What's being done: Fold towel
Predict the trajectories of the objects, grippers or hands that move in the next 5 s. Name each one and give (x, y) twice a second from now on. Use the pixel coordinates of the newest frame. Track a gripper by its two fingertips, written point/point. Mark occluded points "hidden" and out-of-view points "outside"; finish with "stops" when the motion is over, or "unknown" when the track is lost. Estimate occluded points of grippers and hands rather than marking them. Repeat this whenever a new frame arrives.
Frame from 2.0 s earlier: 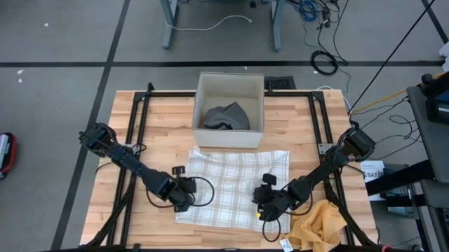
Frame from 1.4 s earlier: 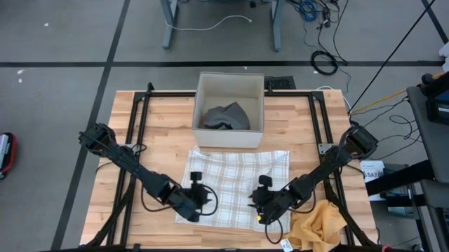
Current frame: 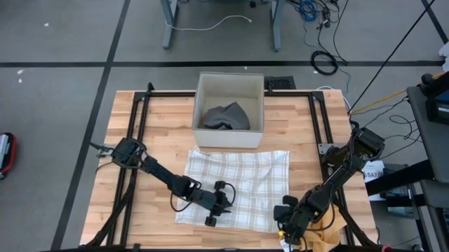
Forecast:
white plaid towel: (236, 190) (236, 190) (234, 190) (229, 190) (226, 190) (223, 191) (222, 192) stops
robot's left gripper: (231, 208)/(230, 214) (229, 207)/(227, 213) (228, 208)/(227, 214) (229, 208)/(228, 214) (229, 208)/(228, 214) (226, 207)/(225, 213) (225, 205)/(223, 210) (223, 208)/(221, 214) stops
robot's right gripper: (281, 229)/(281, 223) (282, 228)/(282, 228) (266, 214)/(266, 213) (237, 213)/(237, 213) (227, 218)/(227, 218) (226, 224)/(226, 224) (220, 227)/(220, 227) (222, 227)/(219, 221) (250, 210)/(247, 198) (271, 198)/(270, 189) (268, 187)/(268, 179)

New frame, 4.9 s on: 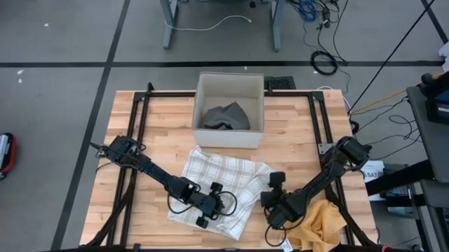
white plaid towel: (222, 193) (220, 195) (218, 196) (214, 198) stops
robot's left gripper: (223, 208)/(220, 214) (222, 211)/(220, 217) (219, 209)/(216, 215) (206, 194)/(205, 200) (207, 197)/(205, 203) (207, 198)/(206, 204) (208, 200)/(207, 205) (208, 201)/(206, 206) (209, 202)/(208, 208) (211, 209)/(209, 214) (215, 206)/(213, 211)
robot's right gripper: (269, 189)/(269, 181) (269, 184)/(269, 184) (263, 189)/(263, 189) (243, 172)/(243, 172) (229, 174)/(227, 170) (229, 169)/(224, 159) (222, 166)/(217, 158) (229, 174)/(226, 164) (233, 229)/(229, 217) (228, 231)/(225, 220) (228, 227)/(227, 221)

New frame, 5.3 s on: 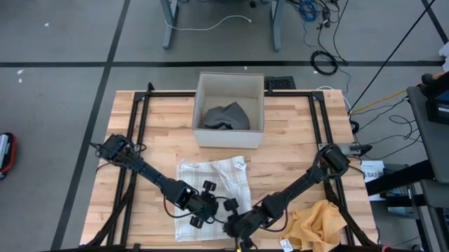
robot's left gripper: (215, 204)/(213, 210) (217, 202)/(215, 208) (217, 203)/(215, 209) (217, 204)/(215, 210) (218, 203)/(216, 208) (216, 201)/(215, 207) (216, 195)/(214, 201) (213, 185)/(212, 190) (223, 187)/(221, 193) (218, 184)/(216, 190) (218, 184)/(216, 190)
robot's right gripper: (223, 230)/(223, 229) (222, 238)/(221, 237) (224, 229)/(221, 222) (222, 226)/(222, 225) (216, 247)/(216, 247) (219, 246)/(214, 239) (240, 248)/(236, 238) (235, 229)/(234, 223) (236, 225)/(235, 219) (247, 221)/(246, 215) (248, 219)/(247, 212)

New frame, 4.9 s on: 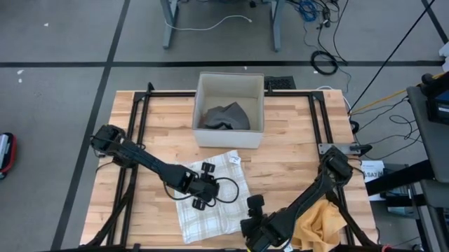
white plaid towel: (213, 197) (211, 196) (208, 195) (206, 195) (206, 195) (209, 195) (212, 191) (215, 188) (219, 189) (222, 191) (222, 192)
robot's left gripper: (216, 183)/(215, 189) (225, 189)/(224, 194) (222, 192)/(220, 198) (214, 192)/(212, 198) (214, 193)/(211, 198) (219, 192)/(217, 197) (225, 189)/(222, 195) (226, 183)/(223, 188) (205, 197)/(203, 203) (188, 221)/(185, 227) (187, 222)/(185, 228)
robot's right gripper: (250, 219)/(249, 213) (244, 204)/(243, 198) (233, 207)/(232, 201) (221, 218)/(219, 212) (230, 217)/(227, 211) (237, 194)/(235, 188) (238, 183)/(237, 178) (247, 191)/(246, 185) (251, 191)/(250, 185) (236, 211)/(234, 199) (221, 223)/(219, 212)

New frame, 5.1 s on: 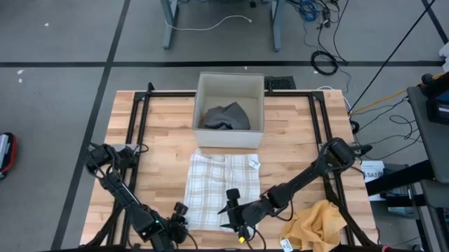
robot's left gripper: (187, 224)/(184, 230) (186, 226)/(184, 233) (187, 224)/(183, 235) (185, 227)/(181, 239) (188, 227)/(184, 239) (189, 224)/(188, 228) (194, 218)/(194, 219) (207, 222)/(207, 223) (216, 221)/(216, 221) (216, 221)/(216, 221) (220, 221)/(220, 221)
robot's right gripper: (220, 224)/(218, 213) (220, 224)/(218, 213) (220, 224)/(218, 213) (219, 222)/(217, 211) (220, 223)/(218, 212) (229, 229)/(227, 218) (232, 224)/(231, 215) (221, 223)/(220, 218) (220, 220)/(219, 216) (233, 223)/(233, 218) (231, 224)/(231, 219)

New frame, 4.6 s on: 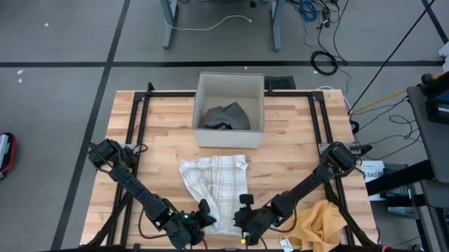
robot's left gripper: (216, 221)/(216, 221) (220, 223)/(220, 223) (220, 222)/(220, 222) (220, 221)/(220, 222) (220, 221)/(220, 221) (220, 224)/(220, 224) (223, 225)/(222, 225) (225, 224)/(225, 224) (226, 225)/(226, 225) (235, 218)/(234, 220) (241, 217)/(236, 224)
robot's right gripper: (233, 224)/(233, 219) (230, 224)/(230, 220) (231, 226)/(230, 221) (223, 232)/(223, 227) (212, 232)/(212, 227) (209, 229)/(209, 225) (209, 230)/(208, 225) (220, 230)/(219, 225) (236, 233)/(236, 228) stops

